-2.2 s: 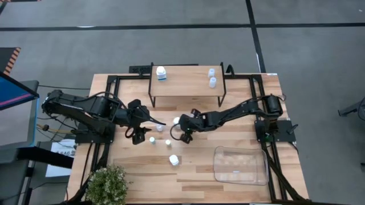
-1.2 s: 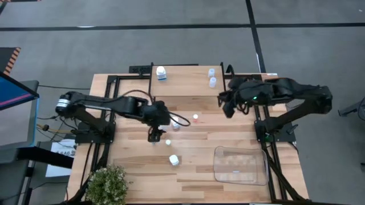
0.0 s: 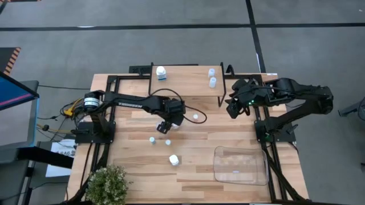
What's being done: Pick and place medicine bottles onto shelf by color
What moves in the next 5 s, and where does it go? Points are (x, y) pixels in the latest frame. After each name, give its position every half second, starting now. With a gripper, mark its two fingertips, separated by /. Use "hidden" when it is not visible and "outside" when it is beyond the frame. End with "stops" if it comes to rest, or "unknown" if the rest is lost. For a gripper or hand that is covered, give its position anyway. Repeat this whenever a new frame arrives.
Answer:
large white medicine bottle: (176, 123) (176, 123) (174, 108) (171, 92) (164, 79) stops
robot's left gripper: (177, 116)/(172, 125) (177, 119)/(173, 127) (173, 118)/(171, 123) (169, 85)/(168, 90) (162, 77)/(162, 82) (163, 75)/(164, 81) (163, 74)/(164, 82) (166, 71)/(168, 81) (172, 99)/(171, 108) (171, 131)/(167, 143) (177, 156)/(172, 169)
robot's right gripper: (225, 101)/(229, 96) (225, 101)/(229, 96) (225, 101)/(230, 96) (225, 101)/(230, 96) (225, 101)/(230, 96) (225, 101)/(230, 96) (225, 101)/(230, 96) (225, 101)/(230, 96) (226, 101)/(230, 96) (229, 103)/(234, 97) (232, 106)/(236, 100)

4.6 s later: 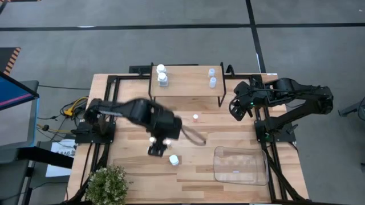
robot's left gripper: (170, 135)/(167, 148) (177, 158)/(172, 170) (180, 155)/(174, 166) (175, 155)/(168, 165) (174, 150)/(167, 160) (170, 148)/(164, 158) (175, 147)/(170, 157) (176, 146)/(170, 157) (177, 146)/(172, 157) (178, 145)/(173, 156) (176, 152)/(168, 162)

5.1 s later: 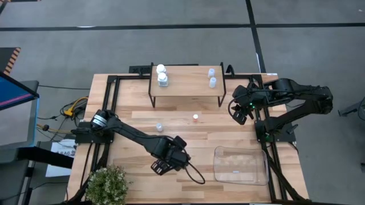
large white medicine bottle: hidden hidden hidden hidden hidden hidden hidden hidden (170, 104) (164, 92) (163, 87)
robot's left gripper: (177, 153)/(169, 162) (178, 156)/(170, 165) (179, 156)/(172, 165) (180, 156)/(172, 165) (179, 155)/(173, 164) (178, 156)/(173, 164) (178, 154)/(175, 159) (176, 136)/(173, 141) (169, 100)/(168, 106) (164, 87)/(164, 92) (163, 83)/(163, 88)

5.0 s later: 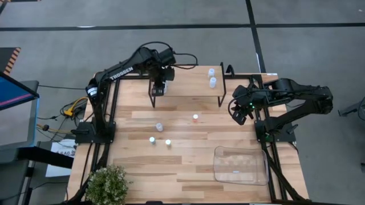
robot's left gripper: (163, 83)/(163, 88) (164, 80)/(164, 87) (163, 77)/(164, 86) (163, 75)/(165, 84) (162, 95)/(163, 104) (158, 118)/(157, 127) (148, 117)/(149, 126) (152, 125)/(154, 134) (152, 124)/(154, 133) (157, 125)/(159, 133) (160, 121)/(162, 130)

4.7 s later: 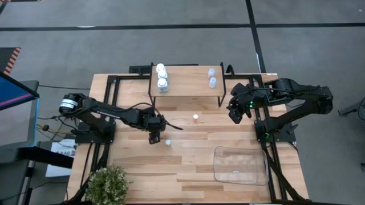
small pale blue-white bottle: hidden hidden hidden hidden (181, 113) (190, 100) (199, 87) (200, 85) stops
robot's left gripper: (157, 123)/(159, 131) (159, 123)/(160, 132) (160, 124)/(161, 131) (164, 126)/(165, 130) (181, 106)/(182, 110) (190, 87)/(191, 91) (200, 83)/(202, 87) (199, 83)/(200, 86) (198, 82)/(200, 86) (197, 79)/(199, 85) (198, 77)/(201, 84)

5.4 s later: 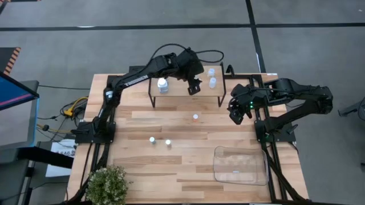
robot's left gripper: (199, 74)/(201, 82) (182, 95)/(183, 103) (176, 100)/(176, 107) (171, 116)/(170, 122) (155, 122)/(155, 129) (146, 132)/(146, 141) (147, 134)/(147, 144) (149, 136)/(150, 146) stops

